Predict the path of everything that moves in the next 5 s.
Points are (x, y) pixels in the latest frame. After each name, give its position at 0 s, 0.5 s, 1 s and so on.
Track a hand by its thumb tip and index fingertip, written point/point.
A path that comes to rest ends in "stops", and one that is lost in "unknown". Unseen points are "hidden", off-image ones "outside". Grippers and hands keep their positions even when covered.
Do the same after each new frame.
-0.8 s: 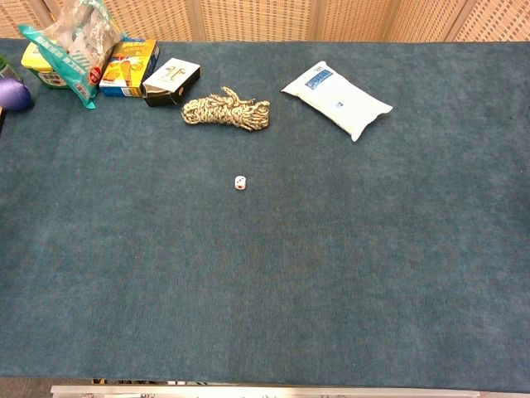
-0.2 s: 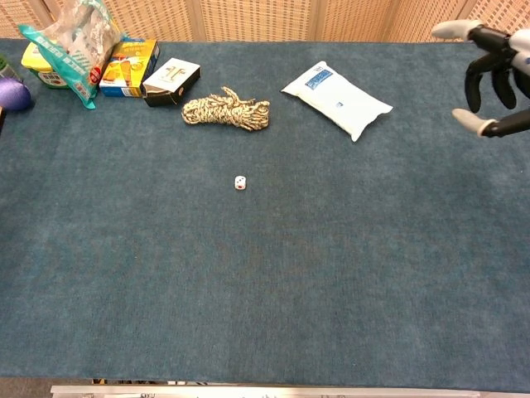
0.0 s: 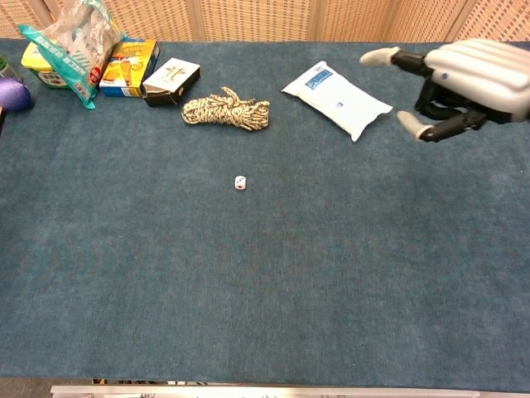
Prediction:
small white die: (240, 182) (240, 182) (240, 182) (240, 182) (240, 182) (240, 182) (260, 182) (261, 182) (264, 181) (275, 178) (279, 178)
five-fingered robot hand: (399, 114)/(361, 61) (329, 141)/(291, 119) (285, 161)/(253, 157) (270, 170)/(245, 171) (260, 175)/(238, 177) (252, 179)/(230, 182) (280, 177)/(258, 179) (280, 176)/(257, 177) (279, 179)/(256, 180) (296, 176)/(272, 175) (345, 137)/(318, 127)

